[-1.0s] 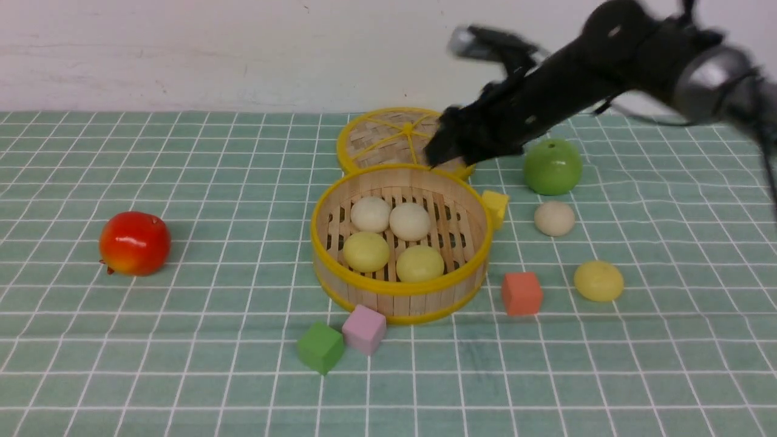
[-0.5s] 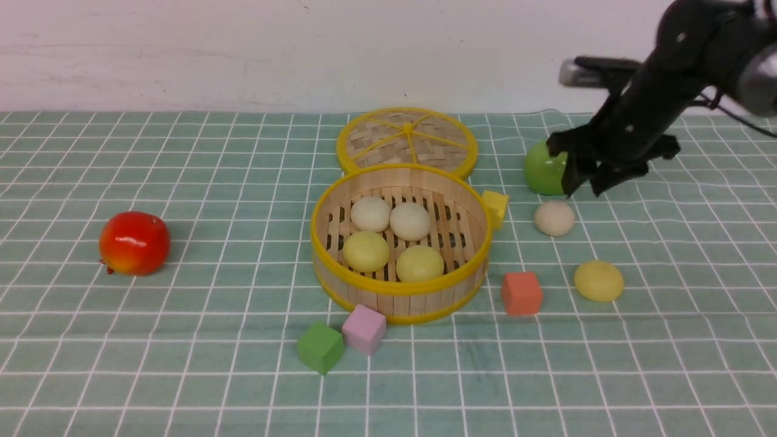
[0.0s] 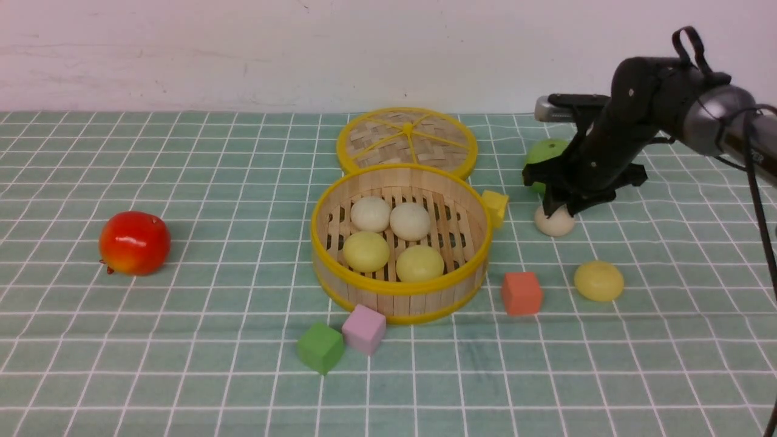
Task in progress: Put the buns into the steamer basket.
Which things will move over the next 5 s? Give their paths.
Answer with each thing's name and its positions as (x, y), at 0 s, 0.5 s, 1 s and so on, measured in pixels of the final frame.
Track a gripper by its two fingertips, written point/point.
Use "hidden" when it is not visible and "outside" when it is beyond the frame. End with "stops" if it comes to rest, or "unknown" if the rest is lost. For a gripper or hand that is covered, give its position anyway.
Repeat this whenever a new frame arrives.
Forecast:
white bun: (555, 218) (495, 197) (434, 175) (409, 174) (406, 187) (403, 197) stops
yellow bun: (599, 280) (599, 280) (599, 280) (599, 280) (599, 280) (599, 280) (599, 280) (598, 278) (598, 265) (577, 233) (525, 233)
robot's right gripper: (547, 208)/(570, 208) (555, 203)/(557, 203) (441, 134)/(443, 134) (411, 176)/(413, 176) (404, 182)/(414, 182) (469, 119)/(508, 125) (599, 229)/(638, 227) (598, 247)/(628, 247) (592, 270)/(611, 271) (579, 218)/(581, 218) (462, 200)/(463, 200)

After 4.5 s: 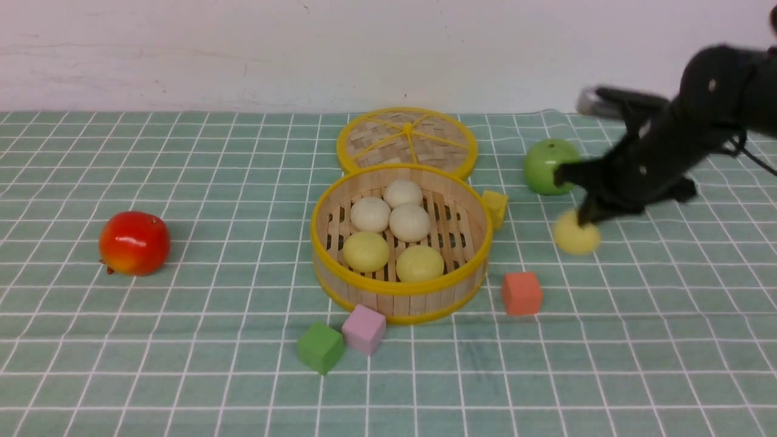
yellow bun: (577, 233) (525, 233) (473, 233) (453, 233) stops
robot's right gripper: (579, 218)/(581, 218) (462, 200)/(463, 200) (451, 220)/(464, 221) (524, 132)/(560, 128) outside outside outside outside outside stops

